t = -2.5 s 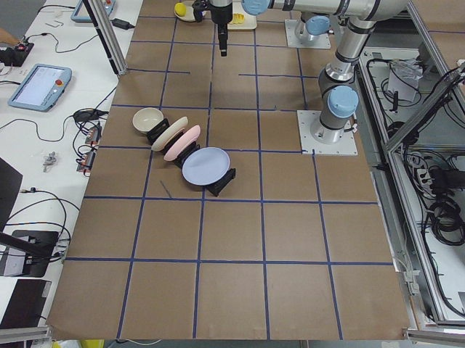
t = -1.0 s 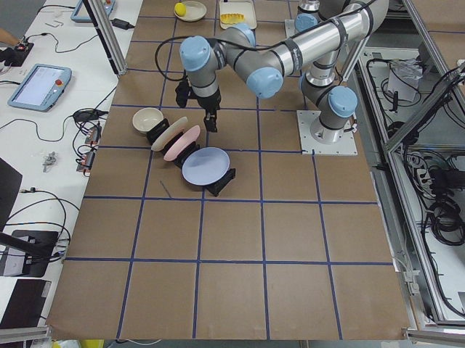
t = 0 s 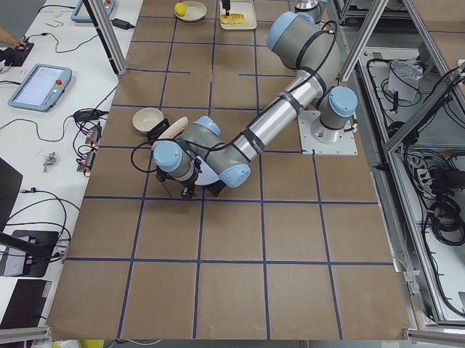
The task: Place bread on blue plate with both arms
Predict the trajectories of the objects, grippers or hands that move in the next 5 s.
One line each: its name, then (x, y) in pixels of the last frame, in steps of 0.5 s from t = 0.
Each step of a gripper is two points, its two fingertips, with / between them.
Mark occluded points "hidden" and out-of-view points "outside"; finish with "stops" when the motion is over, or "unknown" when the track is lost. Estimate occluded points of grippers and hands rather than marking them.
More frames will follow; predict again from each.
blue plate: (206, 166) (206, 166) (206, 165) (208, 161) (216, 140) (221, 117) (218, 96) (216, 74) (214, 64) (212, 66) (209, 68)
left gripper: (191, 198)/(185, 197) (193, 196)/(188, 198) (193, 193)/(190, 196) (193, 189)/(190, 191) (202, 164)/(199, 166) (208, 137)/(205, 139) (205, 113)/(202, 115) (203, 89)/(200, 91) (201, 78)/(198, 79) (199, 79)/(195, 79) (197, 81)/(193, 80)
right gripper: (227, 16)/(227, 11) (231, 20)/(230, 15) (232, 20)/(231, 16) (231, 18)/(230, 14) outside outside outside outside outside outside (219, 48)/(218, 44)

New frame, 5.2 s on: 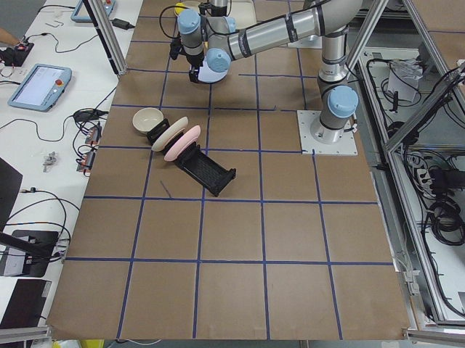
left gripper: (196, 81)/(192, 80) (204, 71)/(201, 70) (212, 62)/(210, 59) (218, 56)/(216, 53) stops
right gripper: (219, 48)/(218, 44) (215, 55)/(215, 51) (212, 62)/(212, 59) (208, 64)/(209, 60) (205, 56)/(205, 52) outside outside outside outside outside outside

